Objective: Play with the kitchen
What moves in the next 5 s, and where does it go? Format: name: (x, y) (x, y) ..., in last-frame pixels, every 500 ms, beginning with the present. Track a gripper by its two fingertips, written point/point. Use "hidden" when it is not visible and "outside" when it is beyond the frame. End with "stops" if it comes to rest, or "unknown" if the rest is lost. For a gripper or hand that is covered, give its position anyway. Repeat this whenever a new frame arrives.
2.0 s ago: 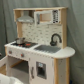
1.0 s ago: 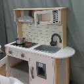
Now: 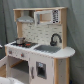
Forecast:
gripper: (2, 48)/outside (2, 44)/outside (1, 38)/outside (0, 31)/outside outside outside (1, 13)/(1, 25) (6, 10)/(7, 22) (10, 9)/(12, 20) (15, 9)/(16, 21) (19, 10)/(21, 22)

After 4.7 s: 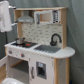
gripper: (16, 9)/(18, 21) (20, 10)/(22, 22) (25, 12)/(27, 24) (30, 15)/(32, 27) (34, 16)/(35, 27) (35, 21)/(35, 21) (39, 21)/(39, 21) (43, 20)/(43, 20) (47, 20)/(47, 20) (50, 20)/(50, 20) (52, 21)/(52, 21)

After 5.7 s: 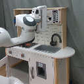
white toy microwave door: (47, 18) (47, 18) (46, 17) (46, 17) (46, 17) (46, 16) (47, 16) (48, 16) stops
gripper: (51, 19)/(51, 19) (49, 17)/(49, 17) (45, 18)/(45, 18) (42, 17)/(42, 17) (41, 15)/(41, 15) (39, 15)/(39, 15) (37, 15)/(37, 15) (38, 15)/(38, 15) (37, 12)/(37, 12) (35, 8)/(36, 13) (32, 6)/(33, 14)

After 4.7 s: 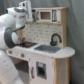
gripper: (34, 6)/(36, 15) (30, 6)/(32, 14) (23, 6)/(26, 15) (17, 9)/(19, 18) (13, 13)/(16, 21) (10, 17)/(12, 25) (8, 21)/(10, 29) (8, 26)/(8, 33) (8, 26)/(8, 34) (10, 25)/(9, 32) (11, 25)/(10, 32)

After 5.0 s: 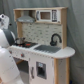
gripper: (11, 25)/(10, 32) (13, 27)/(11, 33) (15, 29)/(13, 35) (17, 31)/(15, 37) (18, 33)/(17, 37) (19, 33)/(17, 37) (19, 33)/(17, 37) (18, 34)/(17, 38) (18, 35)/(17, 39) (18, 36)/(17, 40) (18, 37)/(17, 40)

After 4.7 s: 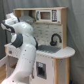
gripper: (18, 37)/(17, 40) (18, 37)/(17, 40) (18, 36)/(17, 39) (18, 35)/(17, 38) (19, 34)/(17, 37) (21, 38)/(20, 40) (21, 41)/(20, 43) (21, 42)/(21, 42) (21, 40)/(21, 40) (23, 38)/(23, 38) (24, 37)/(24, 37)

